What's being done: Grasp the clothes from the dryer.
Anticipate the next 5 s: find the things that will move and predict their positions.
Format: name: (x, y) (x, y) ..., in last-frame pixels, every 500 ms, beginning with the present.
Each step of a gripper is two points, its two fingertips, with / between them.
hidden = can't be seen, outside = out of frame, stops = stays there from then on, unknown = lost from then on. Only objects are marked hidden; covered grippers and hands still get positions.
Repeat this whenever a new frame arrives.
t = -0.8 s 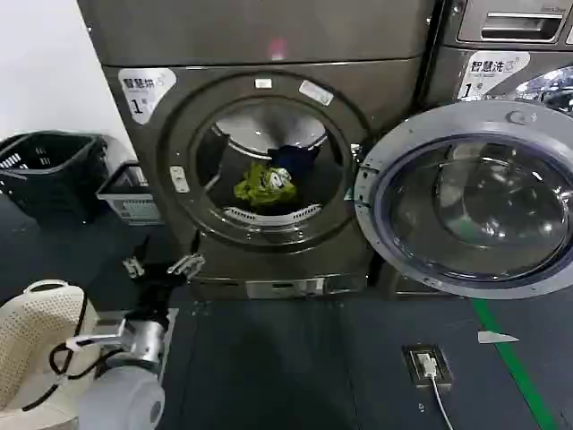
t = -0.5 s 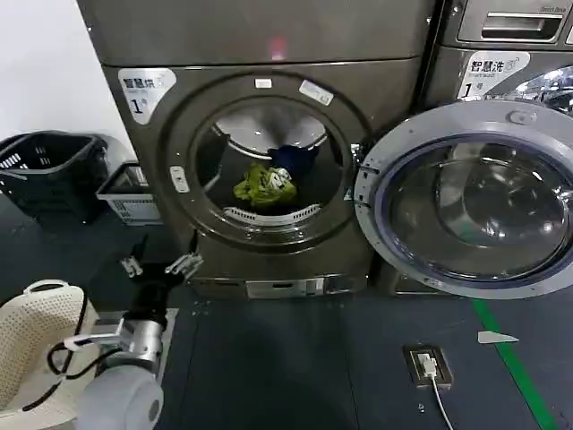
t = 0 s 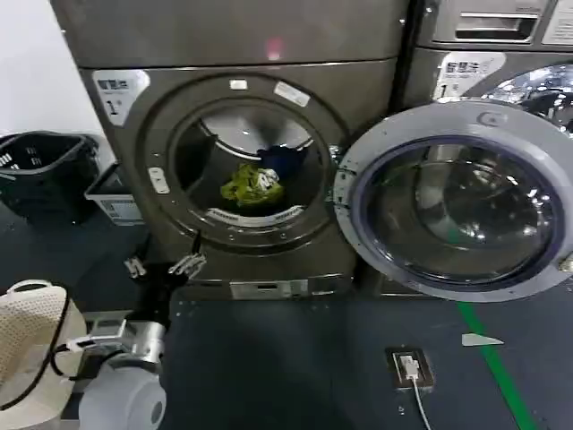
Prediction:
yellow-green garment: (252, 187) (244, 188) (235, 189) (234, 191) (234, 194) (234, 199) (234, 211) (231, 224) (234, 239) (235, 251) (235, 257)
black two-finger gripper: (149, 234)/(200, 230) (149, 233)/(200, 229) (149, 231)/(200, 229) (155, 231)/(206, 228) (162, 233)/(211, 230) (165, 235)/(214, 234) (160, 235)/(210, 235) (158, 233)/(208, 233) (159, 235)/(209, 235) (165, 233)/(213, 232) (181, 228)/(225, 227)

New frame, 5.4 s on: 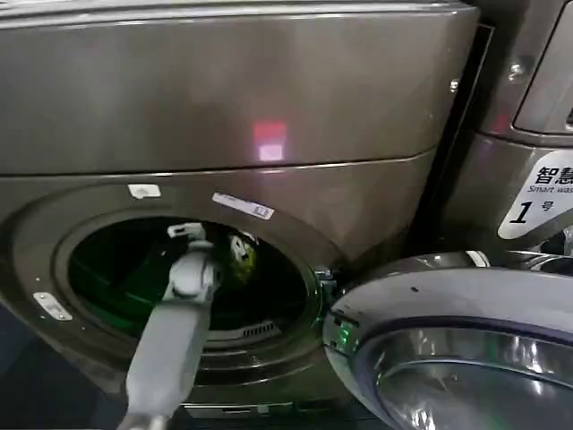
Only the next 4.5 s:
yellow-green garment: (235, 257) (235, 257) (235, 257) (235, 257) (233, 259) (232, 256) (230, 250) (228, 244) hidden hidden
black two-finger gripper: (201, 231)/(239, 232) (208, 245)/(245, 242) (214, 258)/(249, 253) (216, 269)/(250, 259) (220, 269)/(240, 262) (222, 258)/(232, 256) (223, 246)/(232, 245) (224, 233)/(231, 233) (210, 229)/(217, 229) (196, 226)/(203, 225)

